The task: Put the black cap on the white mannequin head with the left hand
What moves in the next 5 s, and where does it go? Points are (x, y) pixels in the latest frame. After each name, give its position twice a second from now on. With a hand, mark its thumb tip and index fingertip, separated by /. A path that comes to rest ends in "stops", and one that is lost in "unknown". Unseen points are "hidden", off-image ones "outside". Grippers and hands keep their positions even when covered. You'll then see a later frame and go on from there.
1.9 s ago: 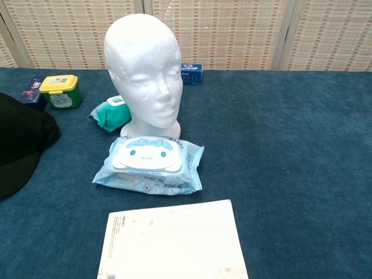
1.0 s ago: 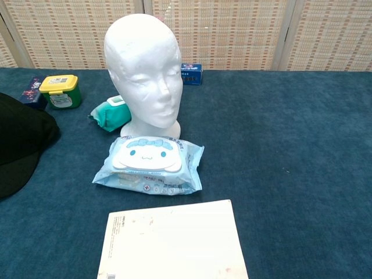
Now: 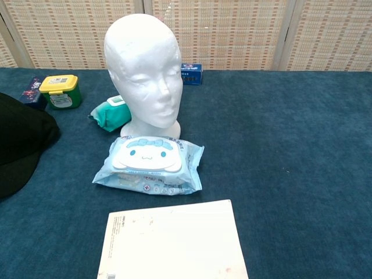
black baseball cap: (6, 142) (6, 142) (6, 142) (6, 142) (6, 142) (7, 135) (9, 122) (9, 112) (8, 106) (6, 103) (2, 97)

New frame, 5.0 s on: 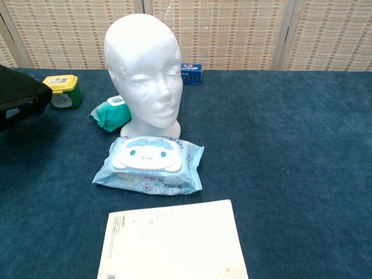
black baseball cap: (2, 97) (2, 95) (2, 95) (2, 67) (9, 33) (28, 5) (76, 0) (127, 0) (140, 9) (144, 24) (144, 39)
left robot hand: outside outside outside outside outside outside outside (134, 0)/(128, 0) (146, 21)/(139, 6) (154, 56)/(156, 14) (148, 72)/(173, 10)

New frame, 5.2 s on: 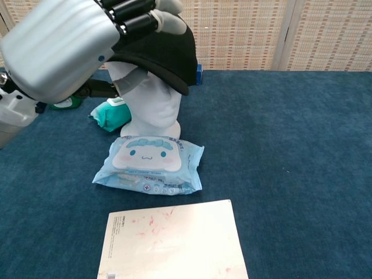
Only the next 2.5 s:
left robot hand: (145, 71)/(178, 6) (123, 94)/(152, 9) (84, 100)/(102, 11) (34, 104)/(41, 20) outside outside

